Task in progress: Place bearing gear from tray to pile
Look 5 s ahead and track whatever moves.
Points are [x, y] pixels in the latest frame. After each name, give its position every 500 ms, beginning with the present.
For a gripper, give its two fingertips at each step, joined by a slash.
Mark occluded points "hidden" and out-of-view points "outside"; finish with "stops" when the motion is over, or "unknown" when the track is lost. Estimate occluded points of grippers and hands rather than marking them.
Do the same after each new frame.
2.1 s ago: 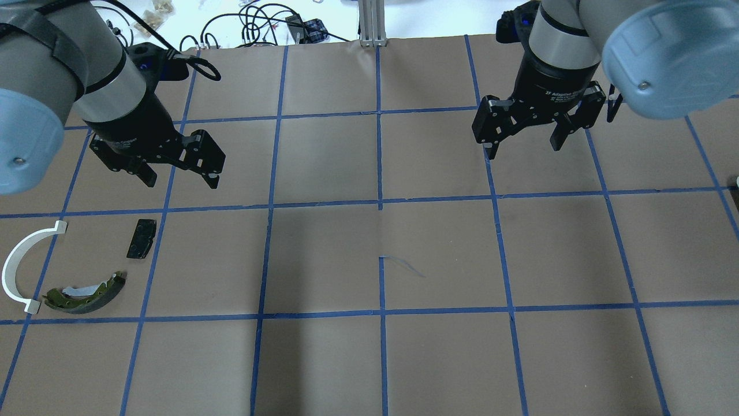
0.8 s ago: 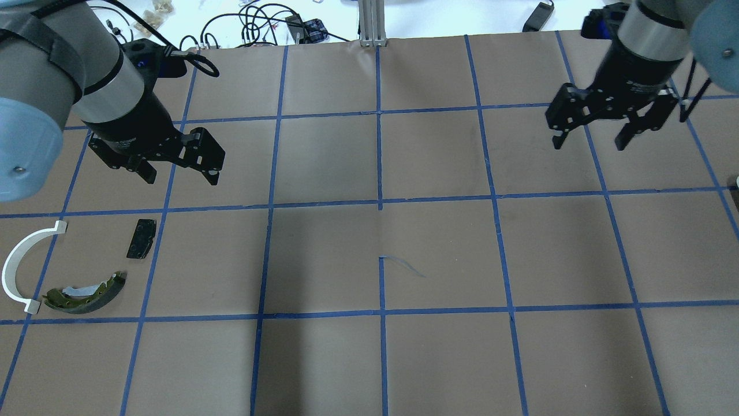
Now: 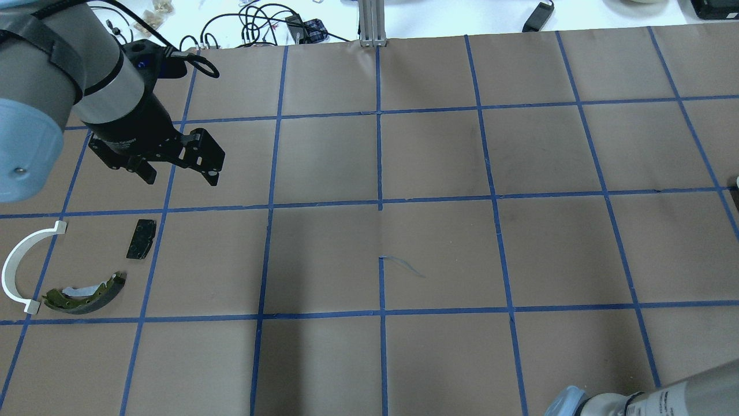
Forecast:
small black bearing gear: hidden hidden hidden hidden hidden hidden hidden hidden [549, 172] [421, 200] [361, 229]
robot's left gripper: [158, 179]/[214, 180] [158, 180]/[215, 181] [158, 179]/[215, 181] [158, 180]/[215, 181] [158, 180]/[215, 181] [158, 179]/[215, 180] [158, 178]/[215, 179] [158, 177]/[215, 179] [160, 176]/[216, 177] [163, 174]/[218, 175] [170, 169]/[224, 170]
robot's right gripper: outside outside outside outside outside outside outside [721, 165]/[729, 164] [549, 162]/[557, 162] [401, 210]/[408, 212] [355, 238]/[361, 241]

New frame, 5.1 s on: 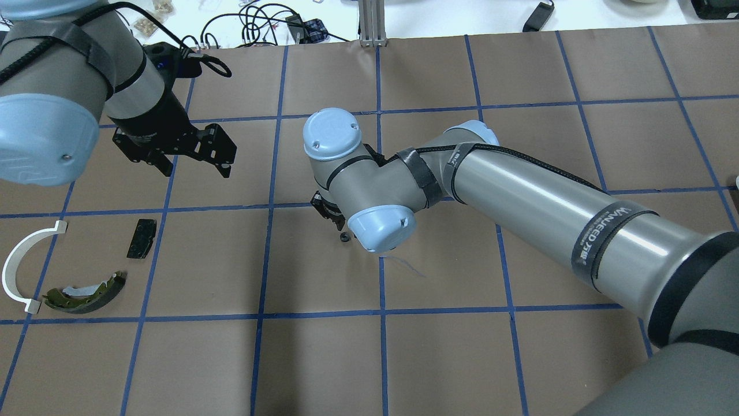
small black bearing gear: [344, 237] [342, 235] [340, 234] [339, 233] [339, 233] [339, 233] [339, 233] [339, 233] [339, 233] [333, 231] [267, 211]
robot's left gripper: [175, 172]/[227, 173] [203, 194]/[250, 194] [230, 197]/[275, 198] [283, 203]/[324, 206] [315, 213]/[354, 220] [321, 219]/[356, 226] [323, 223]/[354, 230] [326, 226]/[348, 231] [327, 226]/[347, 231] [332, 229]/[343, 231] [307, 205]/[317, 207]
robot's right gripper: [350, 233]/[361, 237] [354, 198]/[395, 202] [441, 161]/[484, 156] [581, 139]/[627, 132] [718, 158]/outside outside outside outside outside outside outside

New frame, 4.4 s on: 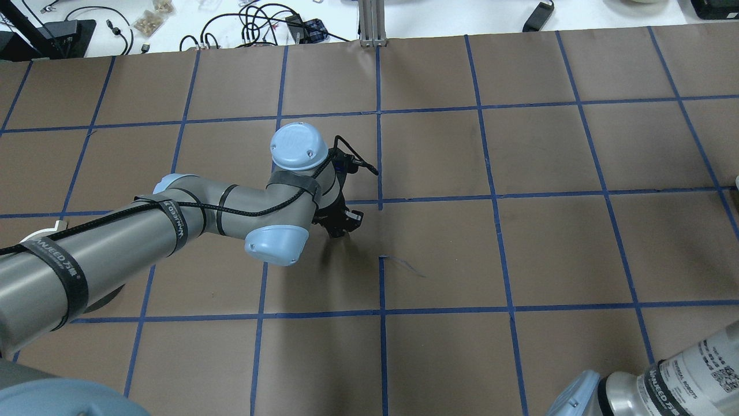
small black bearing gear: [339, 233] [274, 213] [208, 194] [147, 182] [102, 200] [100, 218] [106, 234] [111, 242] stops
small black bearing gear: hidden hidden hidden hidden [463, 209] [406, 223] [348, 238] stops
robot's left gripper: [331, 229]/[344, 231] [314, 210]/[324, 212] [228, 175]/[239, 177] [133, 179]/[143, 181] [91, 198]/[101, 200] [98, 219]/[107, 220] [104, 234]/[113, 235] [107, 240]/[117, 241] [90, 224]/[122, 227] [126, 169]/[166, 172] [232, 161]/[273, 160]
robot's right gripper: outside outside outside [656, 180]/[670, 181] [493, 201]/[505, 202] [383, 237]/[394, 239] [351, 242]/[363, 243] [348, 220]/[389, 221] [435, 170]/[484, 164] [487, 135]/[542, 130] [503, 113]/[564, 107]

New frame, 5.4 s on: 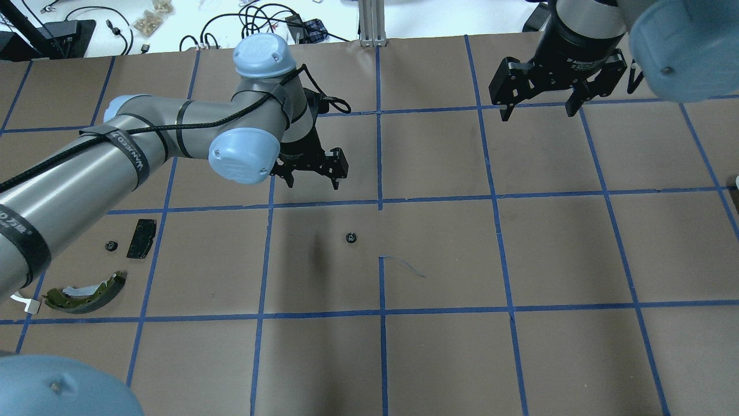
small black bearing gear: [351, 238] [351, 238] [351, 238] [351, 238] [351, 237] [346, 229] [279, 185] [164, 177] [96, 205] [98, 219] [99, 229]
robot's left gripper: [292, 183]/[333, 184] [316, 214]/[355, 215] [326, 227]/[365, 228] [335, 232]/[362, 233] [338, 234]/[360, 235] [341, 227]/[351, 227] [282, 184]/[292, 183] [158, 176]/[168, 177] [91, 204]/[99, 205] [95, 219]/[103, 220] [99, 227]/[107, 228]
robot's right gripper: [506, 117]/[567, 111] [507, 136]/[567, 129] [513, 142]/[573, 132] [509, 140]/[570, 132] [510, 133]/[572, 126] [508, 136]/[569, 129] stops

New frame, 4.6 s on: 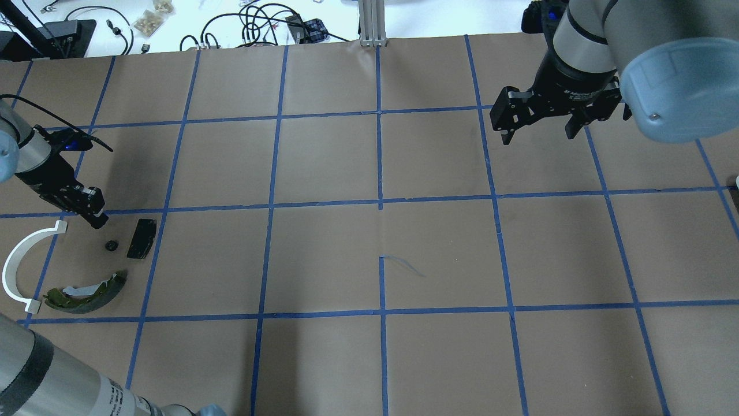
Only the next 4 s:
small black bearing gear: [99, 222] [99, 231] [98, 240] [98, 246] stops
robot's left gripper: [97, 222]/[105, 222] [98, 230]/[106, 230] [99, 242]/[107, 243] [96, 243]/[104, 244] [87, 242]/[107, 244] [75, 225]/[103, 227] [91, 170]/[129, 168] [142, 137]/[190, 136] [181, 155]/[233, 157]

